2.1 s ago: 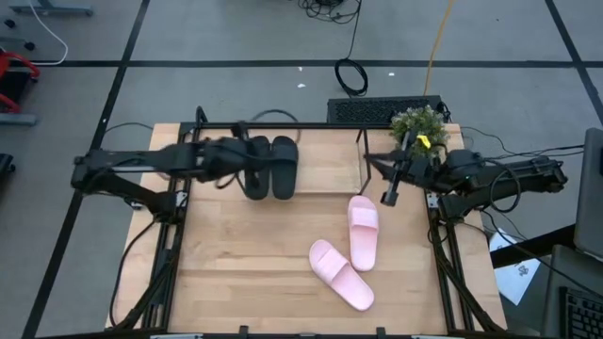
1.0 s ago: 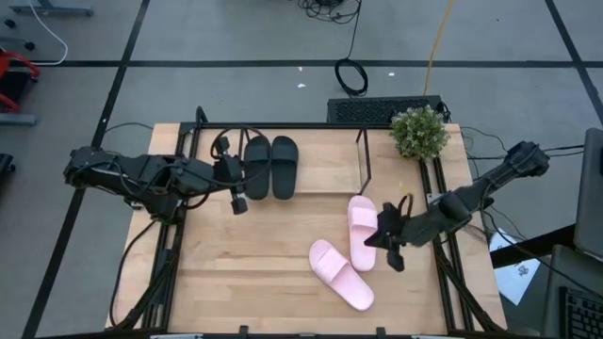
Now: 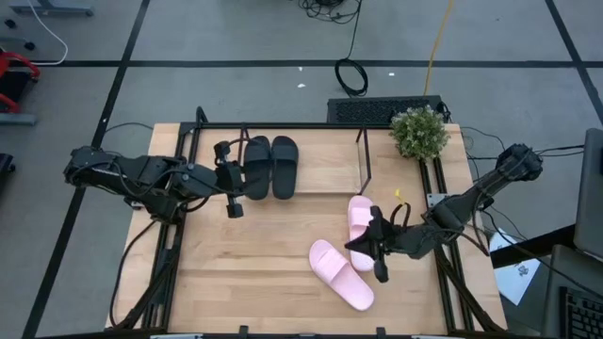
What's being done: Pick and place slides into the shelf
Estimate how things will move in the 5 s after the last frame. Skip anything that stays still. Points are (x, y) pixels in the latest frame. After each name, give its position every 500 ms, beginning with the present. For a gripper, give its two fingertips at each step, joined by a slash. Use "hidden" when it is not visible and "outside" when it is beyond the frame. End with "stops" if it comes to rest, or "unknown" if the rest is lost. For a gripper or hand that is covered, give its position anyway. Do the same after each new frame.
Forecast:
robot's right gripper: (345, 245)/(345, 245) (342, 230)/(343, 221) (343, 229)/(346, 217) (349, 235)/(351, 221) (360, 239)/(363, 225) (366, 237)/(370, 224) (366, 230)/(370, 218) (364, 222)/(368, 210) stops

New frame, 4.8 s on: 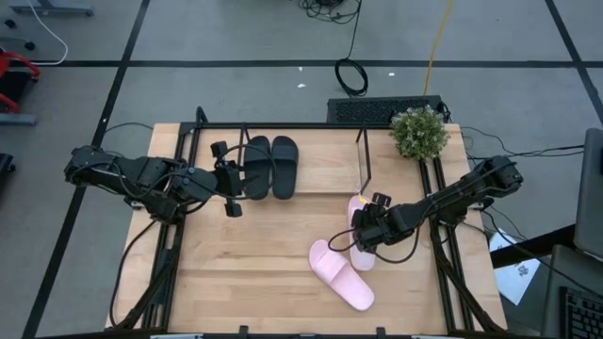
pink slide: (363, 233) (363, 233) (362, 232) (364, 234) (350, 230) (337, 184) (334, 169) (337, 165) (343, 166) (348, 168) (349, 167)
robot's right gripper: (362, 224)/(366, 213) (360, 225)/(363, 213) (359, 220)/(362, 211) (361, 221)/(361, 221) (350, 215)/(350, 215) (335, 162)/(335, 162) (331, 150)/(331, 150) (335, 145)/(335, 145) (341, 148)/(341, 148) (347, 153)/(347, 153) (346, 148)/(346, 148)

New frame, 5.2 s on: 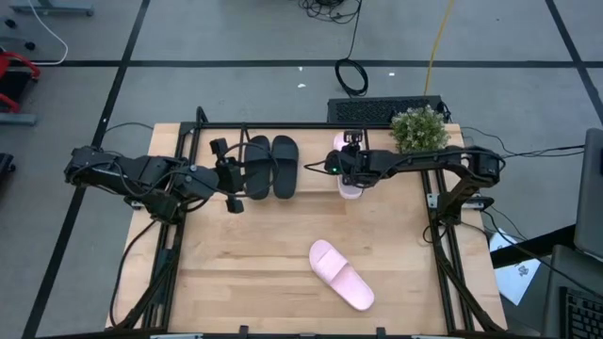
robot's right gripper: (346, 147)/(346, 147) (348, 150)/(348, 150) (347, 152)/(347, 152) (346, 153)/(346, 151) (345, 156)/(345, 149) (343, 154)/(343, 146) (330, 199)/(331, 189) (352, 256)/(349, 247) (350, 271)/(345, 264) (340, 273)/(336, 266) (335, 265)/(335, 264)

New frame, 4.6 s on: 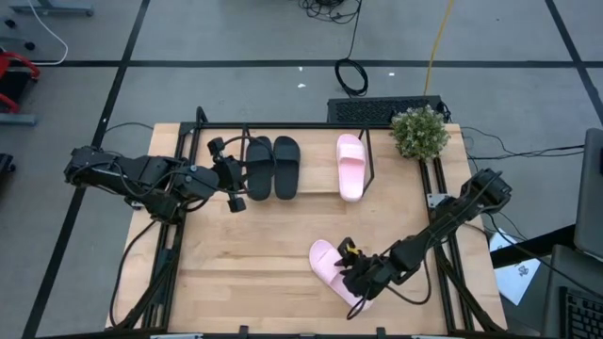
pink slide: (341, 274) (336, 273) (326, 243) (312, 194) (316, 169) (318, 165) (320, 165) (323, 167) stops
robot's right gripper: (339, 273)/(335, 265) (334, 264)/(334, 264) (326, 243)/(326, 243) (311, 182)/(311, 182) (319, 152)/(319, 152) (319, 150)/(319, 150) (322, 148)/(322, 148) (323, 152)/(323, 152) (324, 154)/(324, 154) stops

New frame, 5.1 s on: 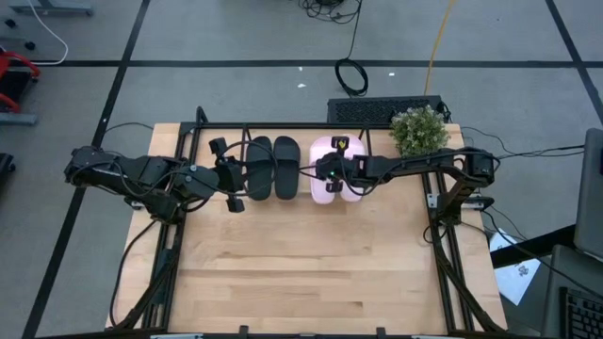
robot's left gripper: (256, 163)/(258, 169) (256, 163)/(258, 169) (256, 163)/(258, 169) (256, 163)/(258, 170) (256, 163)/(258, 170) (247, 158)/(249, 165) (201, 157)/(201, 163) (171, 186)/(168, 192) (198, 226)/(193, 231) (206, 226)/(202, 231) (216, 231)/(212, 236)
robot's right gripper: (325, 157)/(325, 156) (325, 154)/(325, 154) (326, 155)/(326, 155) (326, 157)/(327, 153) (325, 161)/(327, 151) (318, 159)/(319, 148) (365, 153)/(378, 143) (397, 198)/(402, 183) (400, 233)/(395, 219) (386, 217)/(382, 204) (397, 211)/(392, 199)

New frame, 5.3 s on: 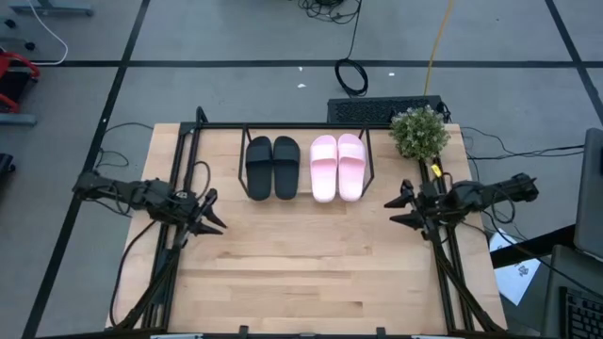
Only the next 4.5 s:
robot's left gripper: (224, 230)/(221, 235) (228, 227)/(225, 233) (232, 230)/(229, 235) (235, 228)/(232, 233) (238, 222)/(235, 227) (242, 211)/(241, 217) stops
robot's right gripper: (390, 217)/(385, 206) (389, 223)/(384, 212) (385, 229)/(380, 217) (384, 225)/(379, 213) (384, 219)/(379, 207) (375, 205)/(375, 194) stops

